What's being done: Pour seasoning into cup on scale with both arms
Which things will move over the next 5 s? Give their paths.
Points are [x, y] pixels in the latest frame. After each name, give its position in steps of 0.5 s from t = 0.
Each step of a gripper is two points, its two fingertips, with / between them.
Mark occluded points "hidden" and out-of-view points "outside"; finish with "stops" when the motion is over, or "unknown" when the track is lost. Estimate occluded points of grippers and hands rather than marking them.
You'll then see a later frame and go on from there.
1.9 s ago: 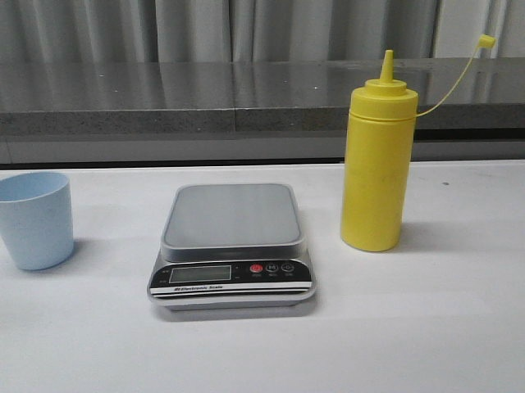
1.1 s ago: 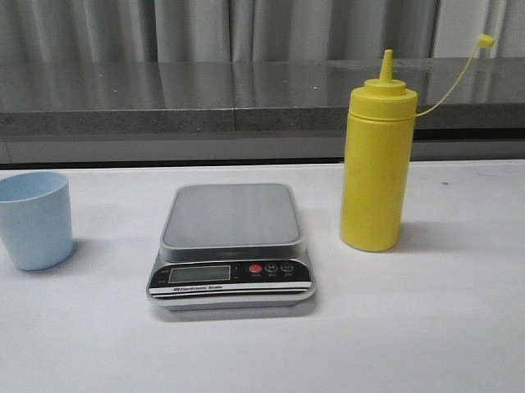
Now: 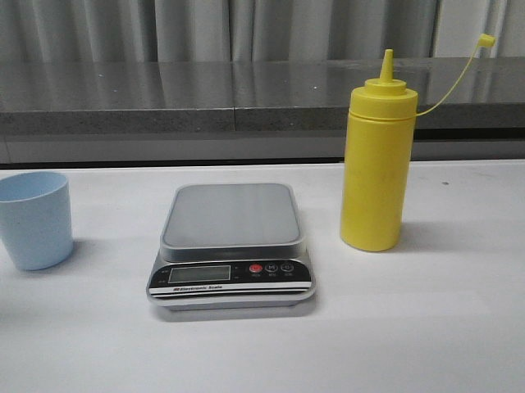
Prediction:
light blue cup: [34, 220] [34, 220] [34, 220] [34, 220] [36, 215] [42, 190] [106, 147] [178, 125] [204, 157] [219, 175] [220, 175]
robot's left gripper: outside outside outside outside/[13, 229] [4, 253]/[42, 246] [21, 256]/[25, 255] [93, 147]/[98, 146] [198, 143]/[202, 143] [225, 187]/[228, 187] [223, 187]/[230, 188] [212, 163]/[256, 163]

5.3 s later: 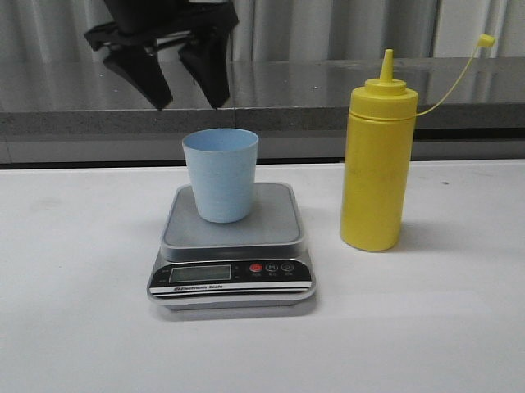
robot's left gripper: [186, 120]/[232, 117] outside outside outside stops
robot's right gripper: outside outside outside outside outside outside outside outside outside [473, 143]/outside [426, 173]/[488, 152]

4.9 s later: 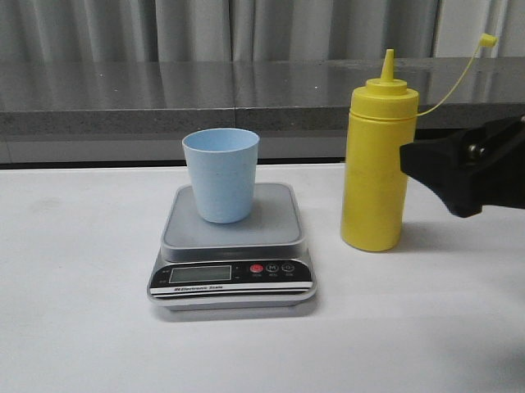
yellow squeeze bottle: [378, 162] [378, 162] [378, 162] [378, 162] [374, 158] [364, 141] [346, 123] [334, 111] [329, 110] [326, 105] [325, 102]
robot's right gripper: [438, 153]/[502, 132] [395, 189]/[452, 169] [371, 166]/[426, 148] [354, 161]/[407, 145] [359, 160]/[401, 147] [340, 136]/[379, 114] [325, 135]/[347, 97] [332, 129]/[335, 82] [333, 125]/[326, 78] [329, 126]/[312, 80] [329, 123]/[309, 78]

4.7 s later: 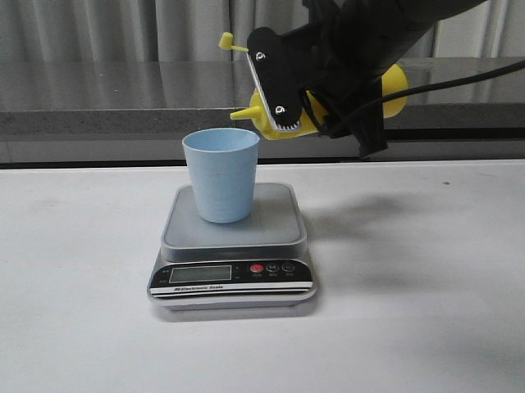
yellow squeeze bottle: [325, 102] [325, 102] [326, 86] [328, 70] [355, 87] [361, 115] [358, 140] [356, 159] [363, 163] stops
robot's right gripper: [329, 124]/[309, 78] [329, 123]/[309, 77] [325, 127]/[313, 80] [312, 77]/[333, 36] [337, 87]/[377, 65] [354, 110]/[396, 91] [340, 135]/[381, 118] [339, 164]/[378, 147] [337, 168]/[384, 148] [340, 174]/[389, 153] [387, 164]/[445, 146]

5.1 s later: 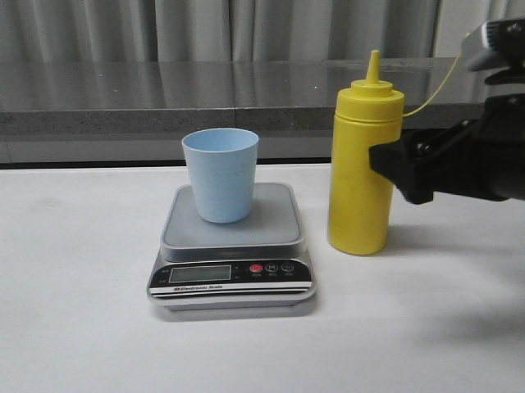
robot's right gripper: [404, 148]/[466, 132] [509, 53]/outside outside stops

